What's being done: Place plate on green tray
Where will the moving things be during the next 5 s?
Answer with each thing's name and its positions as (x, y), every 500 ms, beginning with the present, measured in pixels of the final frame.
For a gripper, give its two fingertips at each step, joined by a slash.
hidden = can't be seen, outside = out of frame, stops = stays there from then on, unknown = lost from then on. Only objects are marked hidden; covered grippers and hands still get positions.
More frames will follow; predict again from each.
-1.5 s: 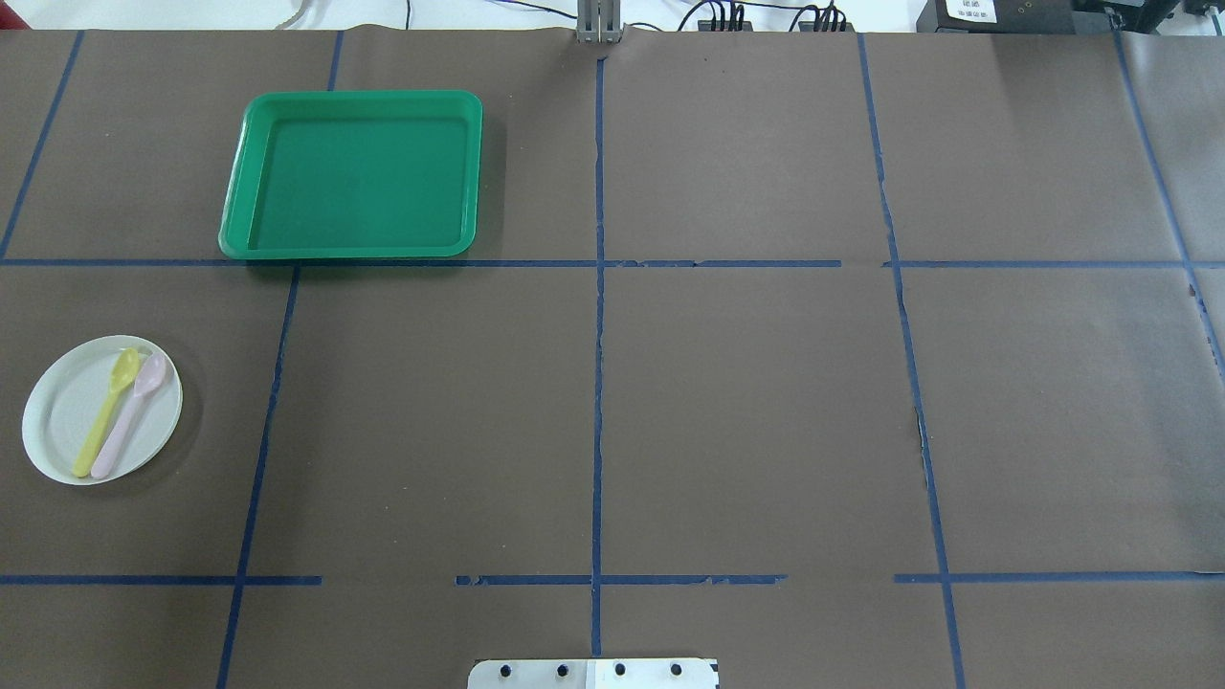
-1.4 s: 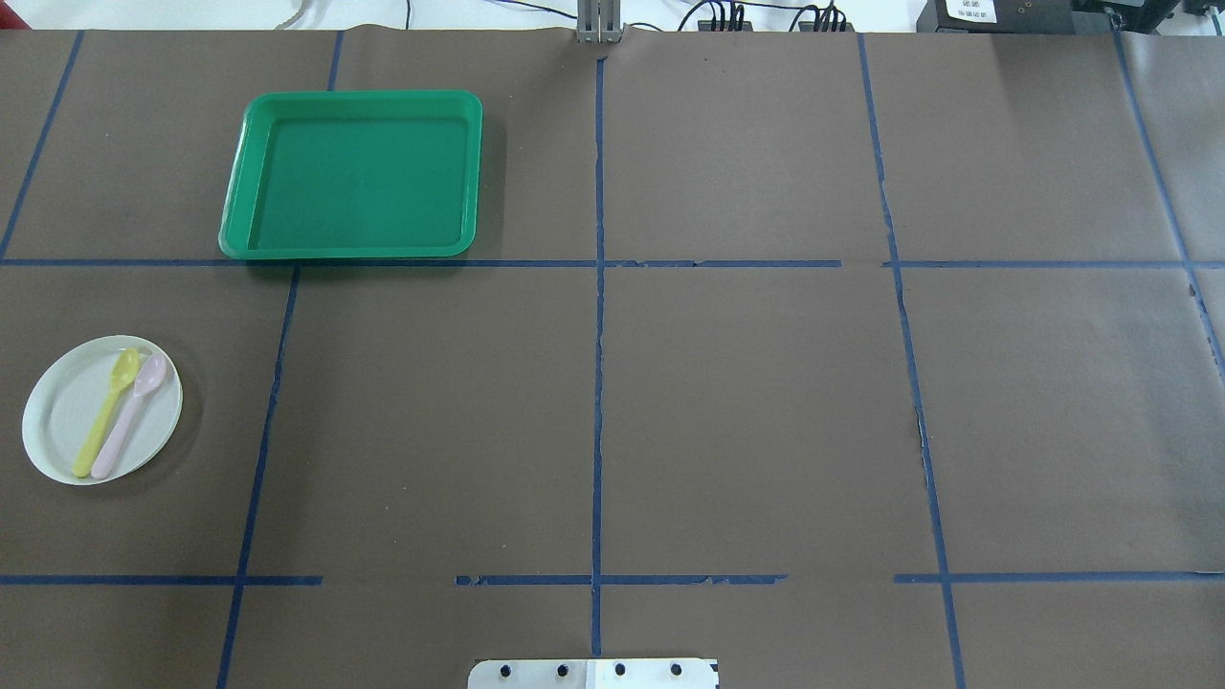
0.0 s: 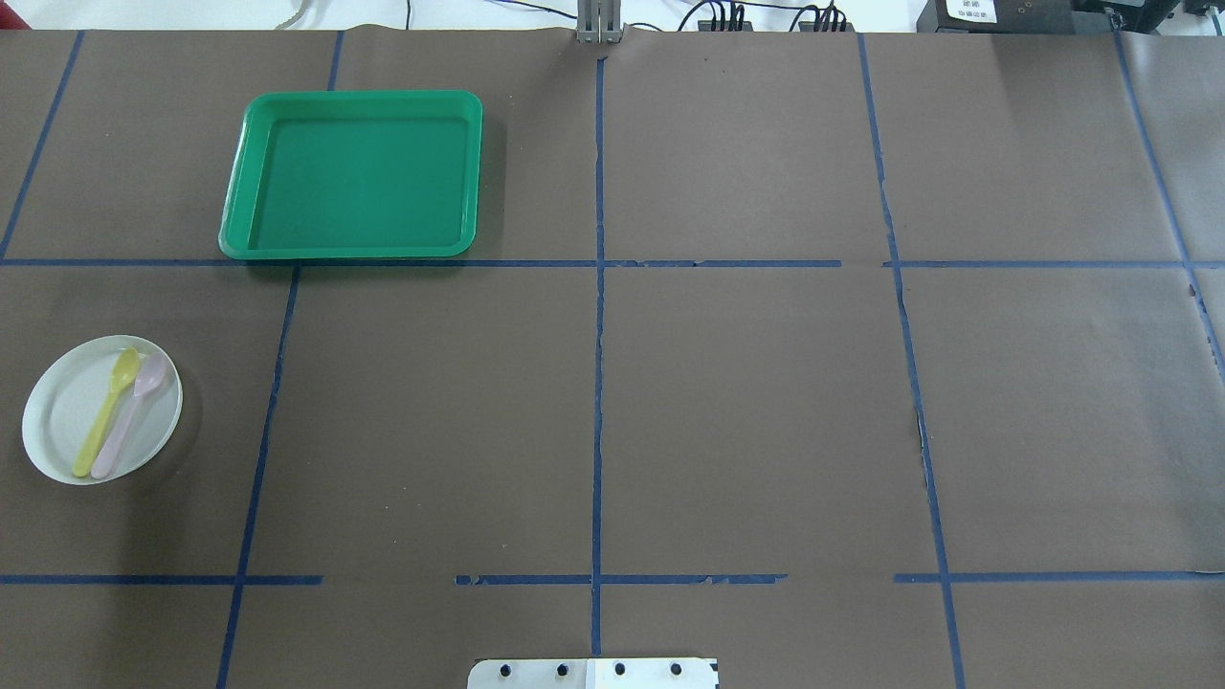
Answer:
white plate: (101, 410) (101, 410) (101, 410) (101, 410) (119, 400) (160, 343) (247, 234) (316, 173) (347, 158) (355, 169) (360, 174)
yellow plastic spoon: (109, 406) (109, 406) (109, 406) (109, 406) (124, 391) (162, 336) (245, 231) (314, 172) (344, 157) (354, 168) (360, 174)
pink plastic spoon: (130, 411) (130, 411) (130, 411) (130, 411) (150, 395) (191, 338) (275, 229) (341, 171) (371, 155) (379, 166) (383, 170)
black robot gripper: outside (38, 369)/(0, 390) (69, 382)/(26, 400) (71, 389)/(38, 402) (66, 391)/(59, 397) (103, 337)/(96, 342) (188, 236)/(182, 240) (258, 174)/(252, 179) (289, 156)/(283, 161) (271, 152)/(234, 163) (249, 144)/(182, 161)

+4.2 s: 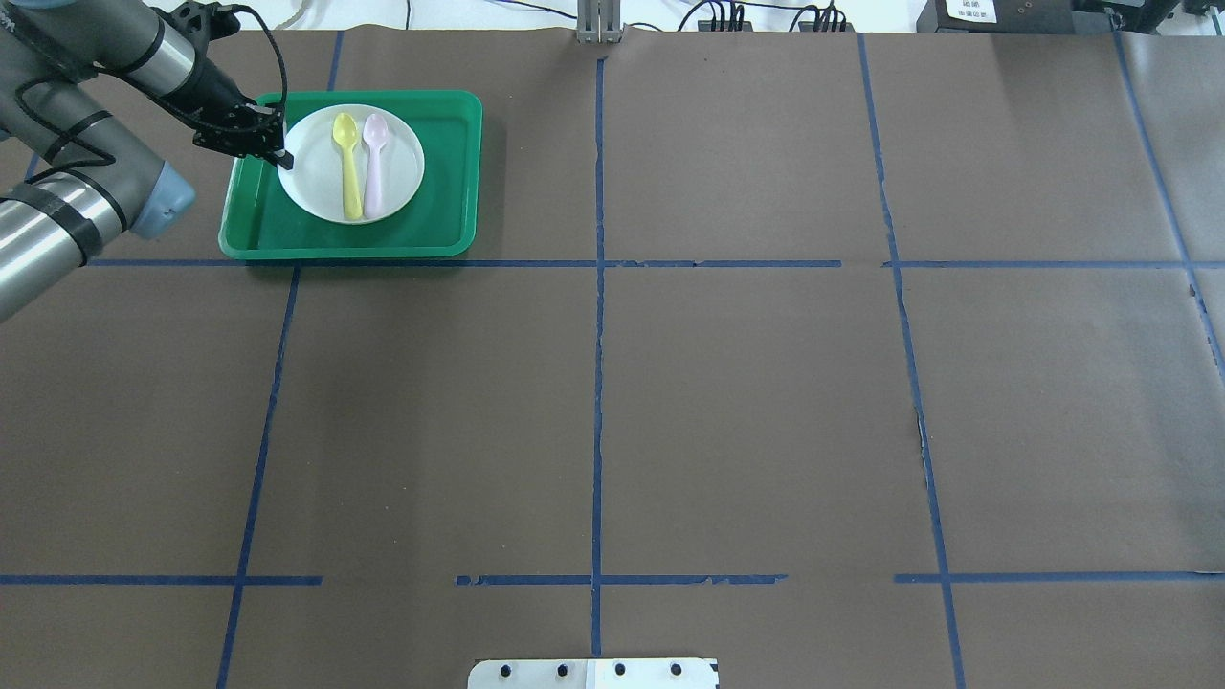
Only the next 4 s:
black robot gripper: (293, 161)/(287, 165) (253, 145)/(191, 161) outside outside outside outside outside outside outside

